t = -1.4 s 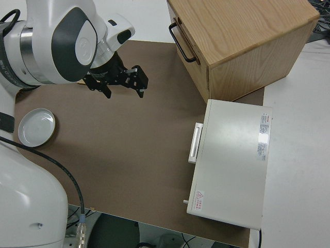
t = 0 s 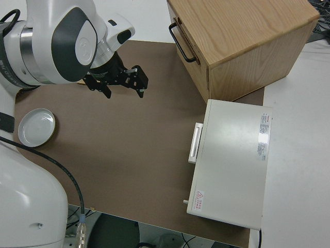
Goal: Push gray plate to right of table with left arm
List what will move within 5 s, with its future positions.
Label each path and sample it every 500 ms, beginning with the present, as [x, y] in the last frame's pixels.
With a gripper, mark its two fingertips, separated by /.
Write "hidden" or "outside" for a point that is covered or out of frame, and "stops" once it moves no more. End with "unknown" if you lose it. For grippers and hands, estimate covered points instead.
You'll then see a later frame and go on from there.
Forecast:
gray plate: [37, 128] [37, 128] [37, 128] [37, 128] [37, 128] [37, 127] [41, 124] [48, 122] [66, 126] [85, 131] [99, 135]
left gripper: outside outside outside outside outside [28, 121]/[16, 123] [28, 121]/[22, 123] [32, 122]/[30, 124] [50, 127]/[49, 129] [68, 132]/[67, 134] [81, 135]/[80, 137]

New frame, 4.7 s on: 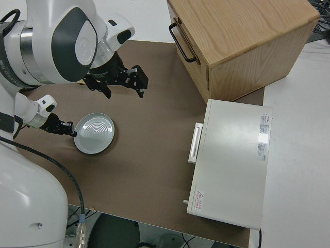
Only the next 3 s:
gray plate: [94, 133] [103, 136] [106, 136] stops
left gripper: [76, 134]/[75, 136] [85, 136]/[84, 138] [92, 137]/[85, 140] [73, 125]/[59, 127] [52, 113]/[34, 114] outside outside

